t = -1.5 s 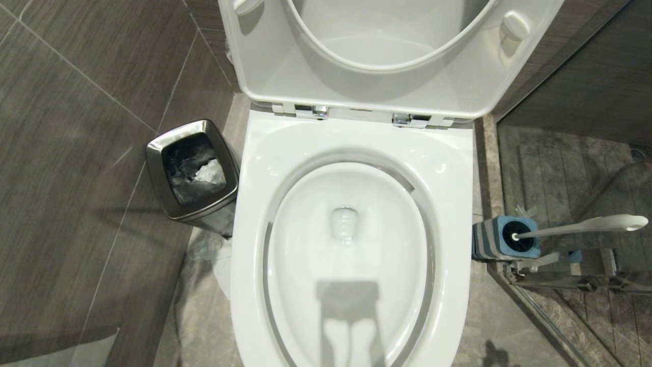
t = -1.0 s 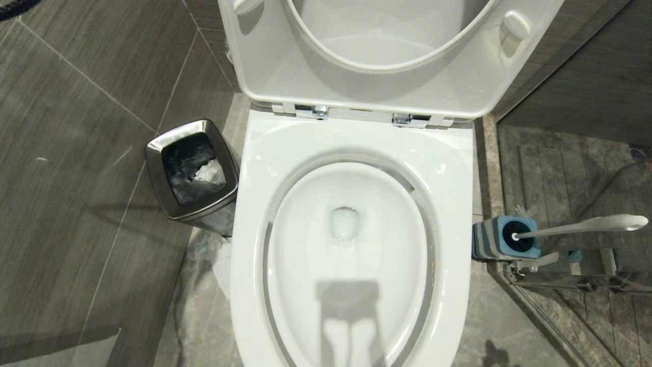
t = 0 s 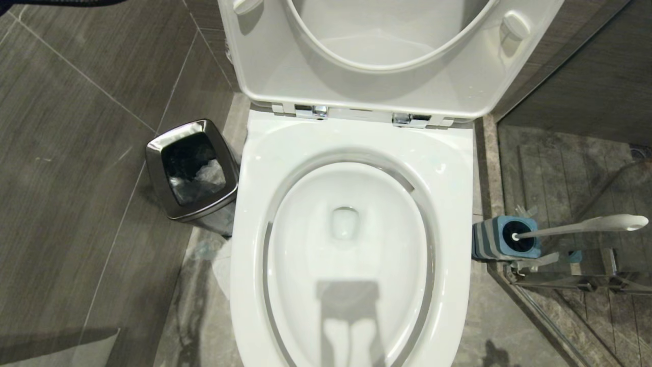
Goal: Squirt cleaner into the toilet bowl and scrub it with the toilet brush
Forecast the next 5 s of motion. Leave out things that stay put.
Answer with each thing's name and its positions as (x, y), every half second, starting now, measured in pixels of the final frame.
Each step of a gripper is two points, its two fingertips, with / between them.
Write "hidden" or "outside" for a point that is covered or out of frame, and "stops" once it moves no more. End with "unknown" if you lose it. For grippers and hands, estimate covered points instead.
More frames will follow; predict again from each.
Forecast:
white toilet lid: (387, 29) (387, 29) (387, 29) (393, 30) (399, 33) (405, 36) (392, 40) (378, 43) (373, 43) (387, 48) (402, 54)
white toilet seat ring: (384, 50) (384, 50) (384, 50) (388, 51) (393, 53) (399, 55) (386, 59) (373, 63) (365, 72) (375, 178) (393, 226)

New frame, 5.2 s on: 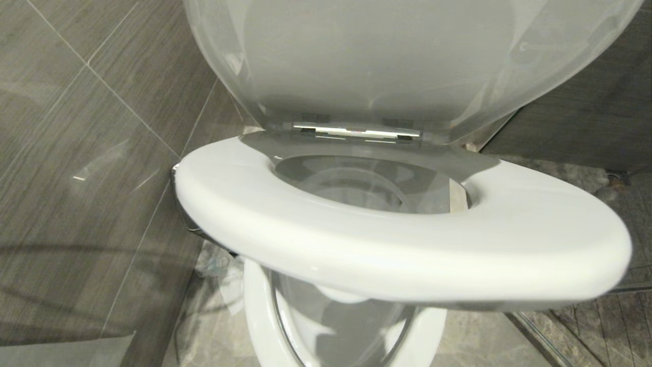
white toilet lid: (405, 56) (398, 63) (382, 94) (365, 127) (358, 147) (358, 154) (357, 160) (357, 165) (357, 170) (356, 177) (355, 185)
white toilet seat ring: (399, 220) (380, 222) (369, 220) (358, 218) (353, 223) (352, 229) (352, 234) (351, 238) (351, 243) (351, 246) (351, 248)
robot's left gripper: outside outside outside outside outside outside outside outside (267, 52)/(269, 53) (309, 105)/(310, 106) (327, 158)/(328, 159)

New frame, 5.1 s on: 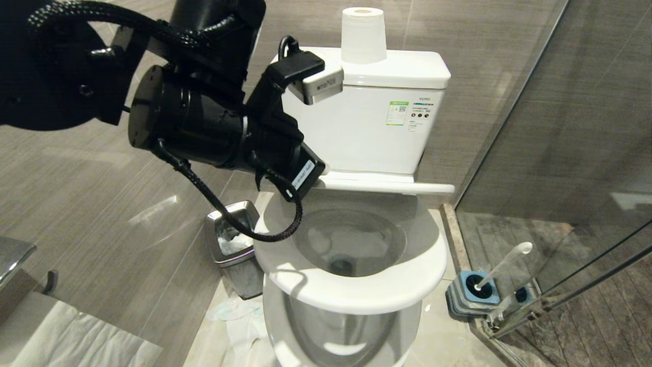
white toilet lid: (354, 187) (354, 212) (353, 239) (350, 261) (348, 271) (347, 274) (346, 278) stops
white toilet seat ring: (350, 249) (350, 252) (350, 258) (348, 268) (347, 275) (347, 278) (346, 282) stops
robot's left gripper: (327, 165)/(328, 166) (309, 207)/(310, 208) (313, 253)/(314, 255) (327, 299)/(328, 301) (325, 330)/(325, 332) (346, 317)/(347, 319) (354, 334)/(355, 335) (360, 345)/(361, 346) (360, 352)/(360, 354) (362, 350)/(363, 352) (363, 319)/(364, 321)

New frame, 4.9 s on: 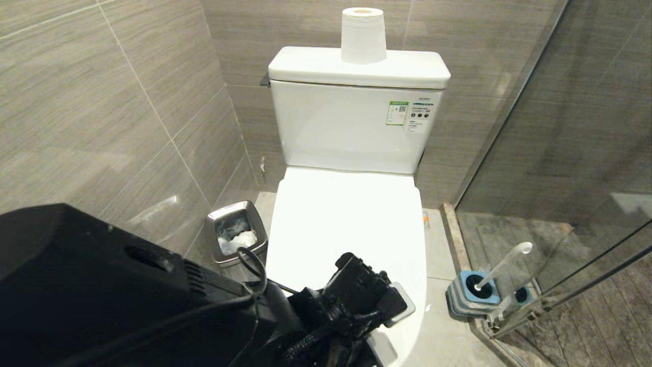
robot's left gripper: (364, 331)/(364, 332) (354, 265)/(355, 266) (297, 121)/(299, 122) outside outside outside (38, 34)/(41, 34) (48, 50)/(50, 50) outside/(1, 168) outside outside

